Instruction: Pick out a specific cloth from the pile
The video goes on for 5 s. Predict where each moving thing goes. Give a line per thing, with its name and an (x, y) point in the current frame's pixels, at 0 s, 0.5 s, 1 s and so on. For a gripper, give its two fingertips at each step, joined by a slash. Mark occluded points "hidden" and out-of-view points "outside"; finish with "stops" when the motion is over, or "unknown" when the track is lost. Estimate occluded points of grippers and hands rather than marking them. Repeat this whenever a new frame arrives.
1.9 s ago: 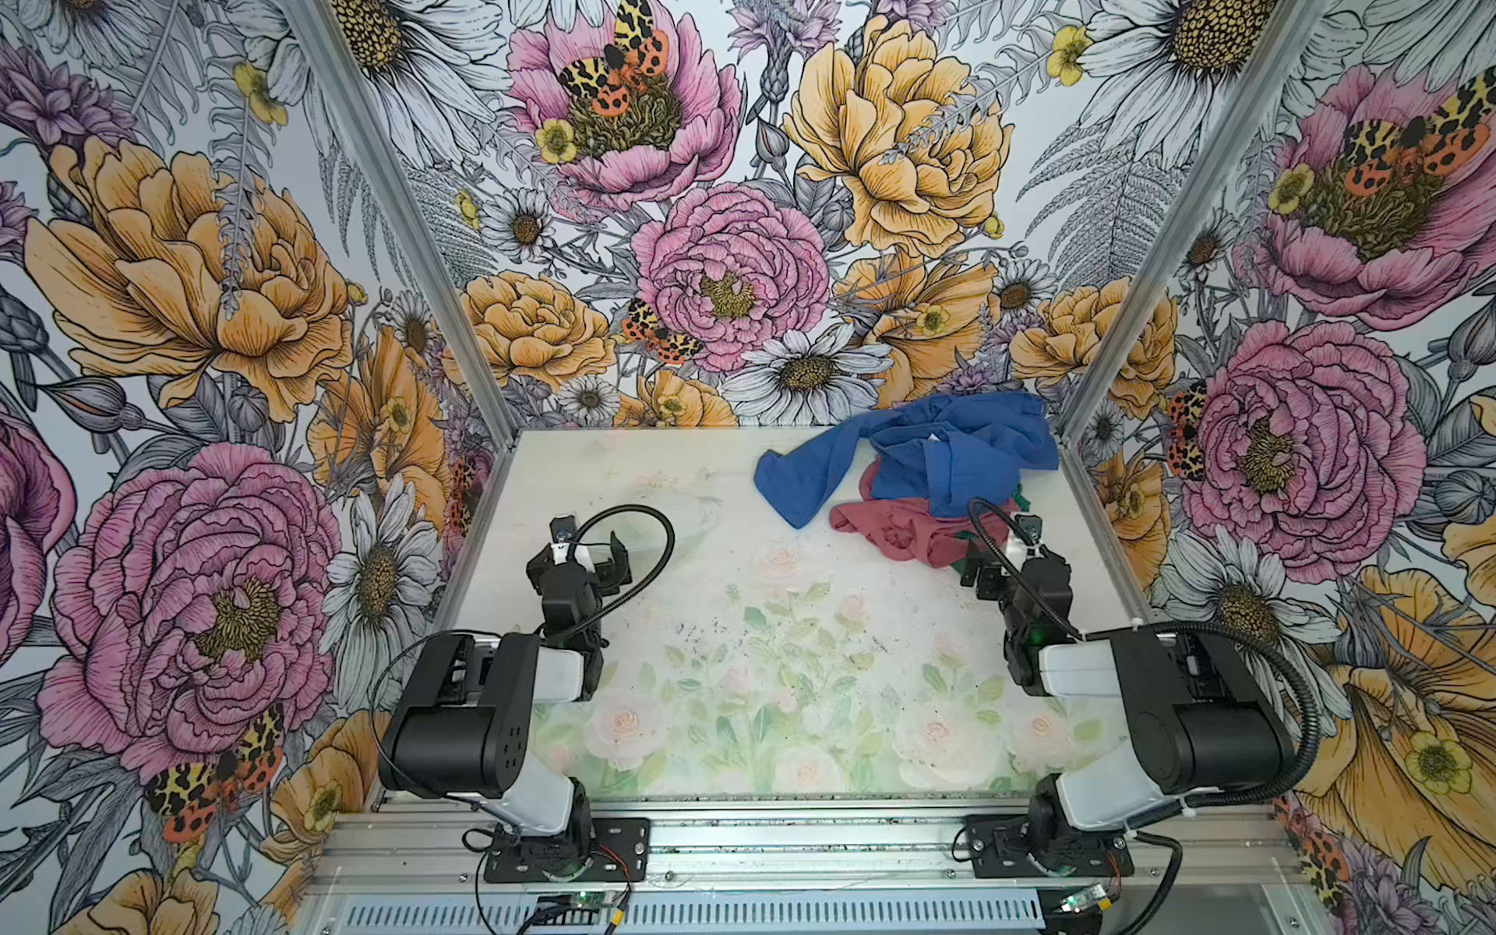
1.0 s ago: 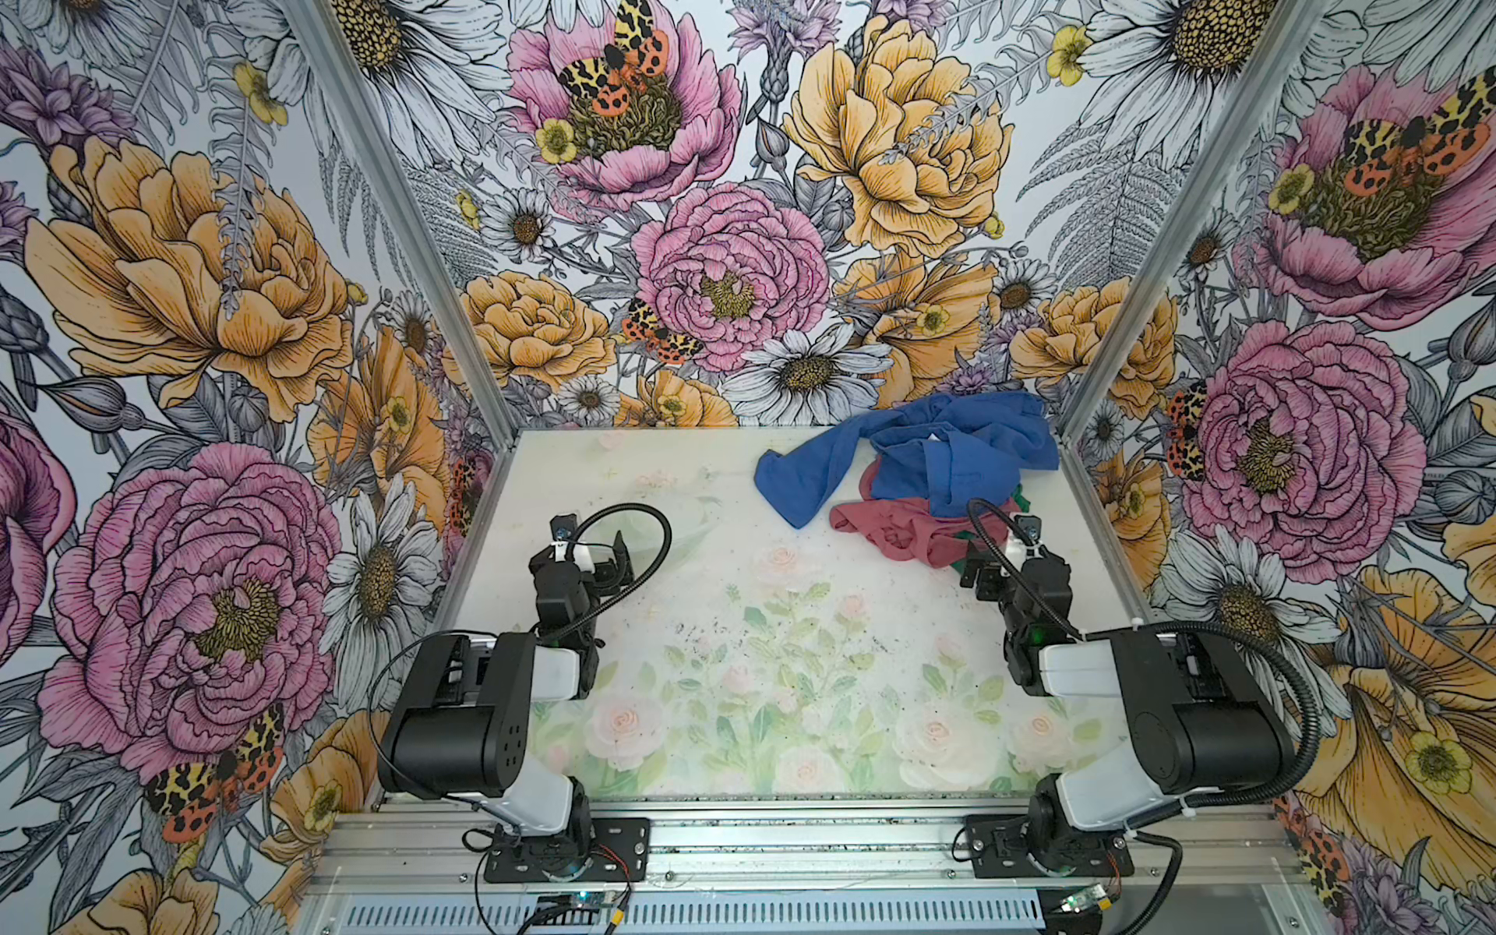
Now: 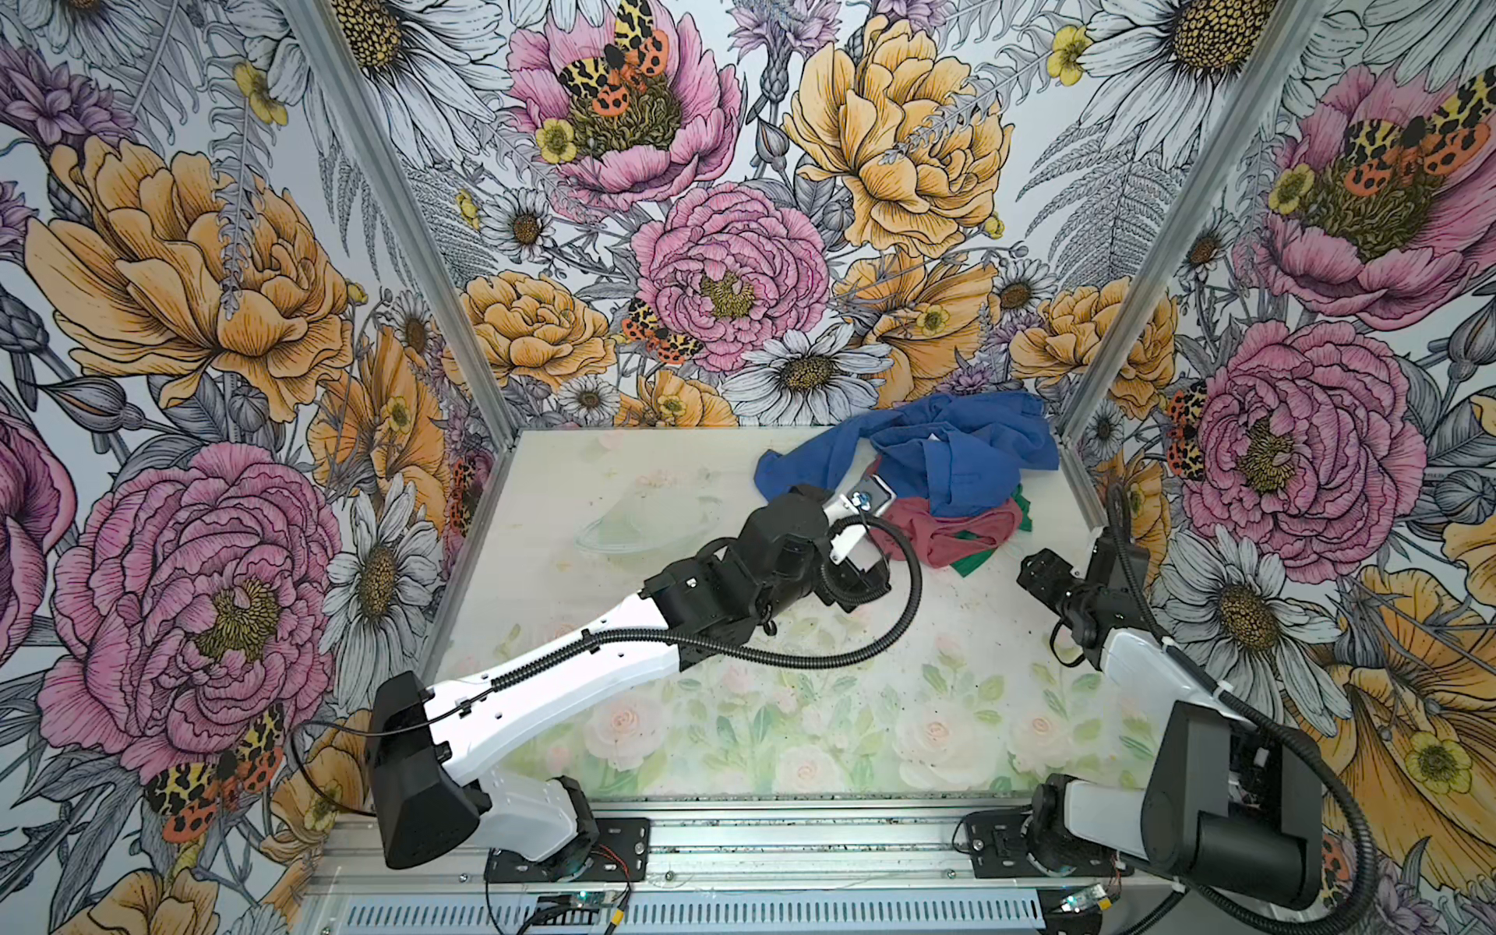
green cloth: (984, 524) (984, 524) (984, 524) (984, 524) (984, 524) (984, 524) (984, 524) (997, 512) (1062, 452) (1023, 369) (838, 496)
left gripper: (856, 561)/(886, 587) (841, 566)/(874, 645) (844, 551)/(877, 633) (844, 540)/(878, 625) (842, 536)/(877, 620) (844, 537)/(879, 621) (844, 540)/(879, 622) (843, 539)/(879, 620) (836, 534)/(877, 614) (799, 516)/(856, 590) (729, 491)/(789, 560)
right gripper: (1021, 575)/(1043, 552) (1057, 538)/(1073, 526) (1036, 517)/(1047, 504) (1021, 506)/(1029, 492) (1018, 506)/(1027, 492) (1027, 499)/(1034, 485) (1023, 496)/(1030, 486) (1029, 476)/(1033, 469) (1077, 354)/(1082, 345) (977, 206)/(980, 195) (873, 310)/(877, 300)

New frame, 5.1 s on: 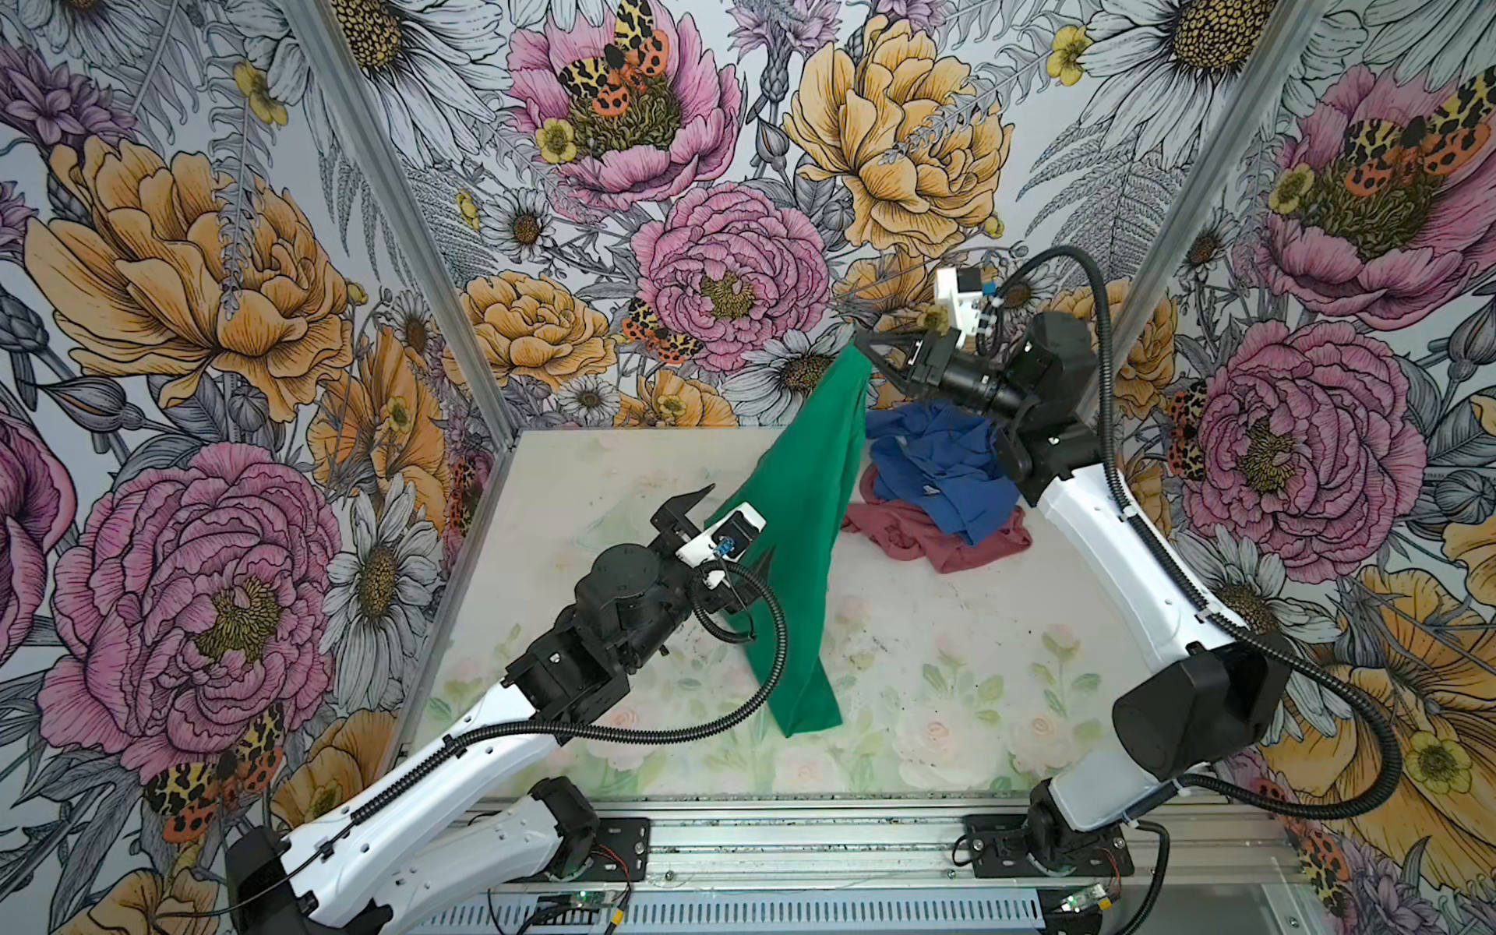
green cloth: (795, 533) (777, 611) (770, 625) (767, 624) (741, 505) (610, 477) (654, 531) (613, 563) stops
left gripper: (713, 486)/(774, 554) (785, 502)/(815, 556) (762, 580)/(791, 605) (746, 594)/(767, 605) (715, 421)/(725, 435) (638, 407)/(647, 421) (650, 456)/(659, 467) (575, 519)/(584, 530) (591, 556)/(608, 554) (672, 589)/(691, 602) (658, 613)/(683, 627)
right gripper: (853, 344)/(858, 334) (851, 507)/(862, 496) (864, 598)/(883, 618) (863, 584)/(893, 636) stops

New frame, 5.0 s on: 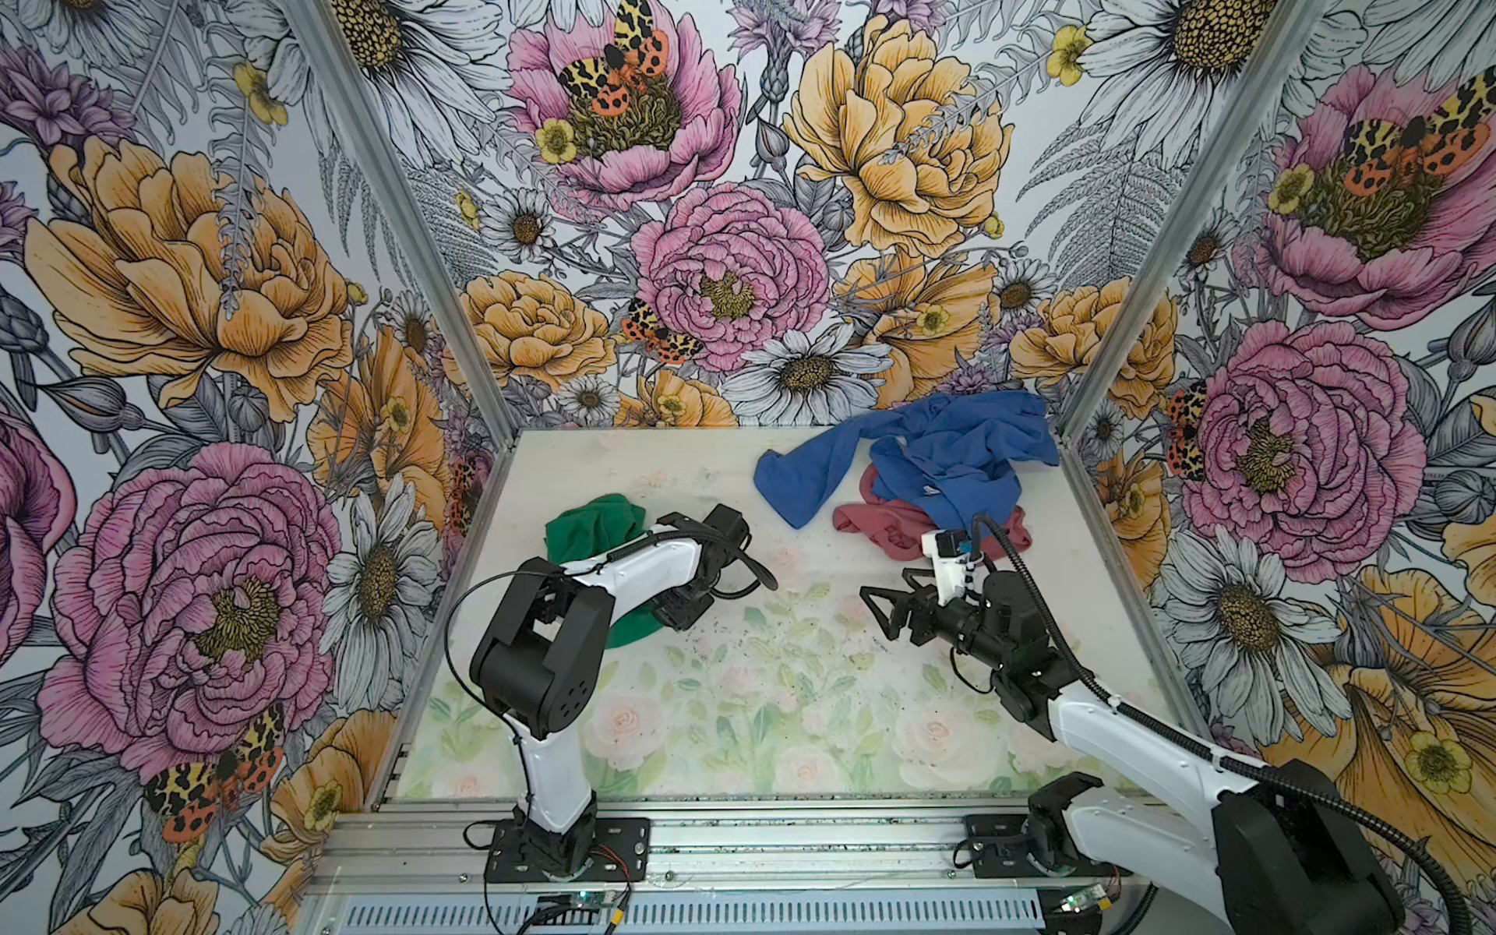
green cloth: (610, 563) (610, 563) (610, 554) (608, 552) (610, 552) (611, 552) (614, 544) (607, 501) (602, 475) (599, 487) (596, 488)
left gripper: (657, 615)/(682, 629) (667, 608)/(688, 617) (642, 552)/(657, 558) (583, 544)/(601, 546) (579, 551)/(607, 548) (579, 560)/(628, 539) (583, 565)/(627, 553) (587, 516)/(605, 513) (582, 491)/(604, 485) (573, 513)/(605, 492) (558, 527)/(598, 487)
right gripper: (860, 589)/(891, 640) (847, 602)/(881, 652) (841, 608)/(877, 657) (841, 610)/(877, 657) (839, 610)/(877, 659) (839, 611)/(876, 660) (837, 612)/(873, 661) (833, 615)/(871, 662) (832, 614)/(870, 660) (835, 609)/(871, 657) (850, 603)/(882, 645)

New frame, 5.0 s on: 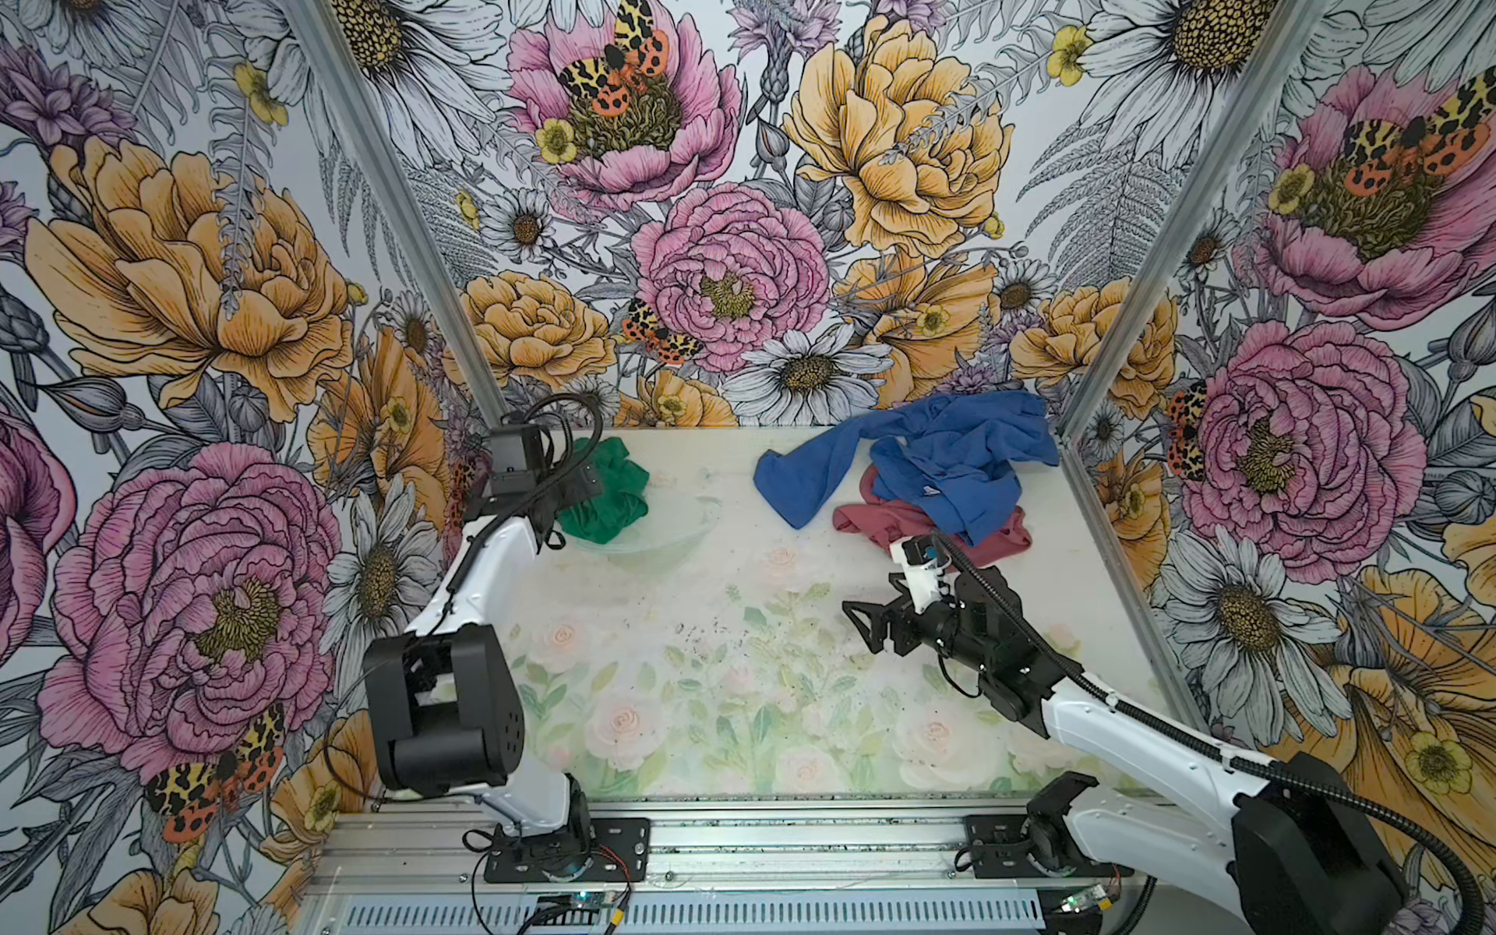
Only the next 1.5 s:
left gripper: (559, 524)/(596, 482) (546, 566)/(625, 552) (544, 565)/(619, 552) (542, 552)/(617, 542)
right gripper: (841, 603)/(874, 652) (962, 601)/(988, 569) (1000, 574)/(1072, 581) (979, 568)/(1047, 566)

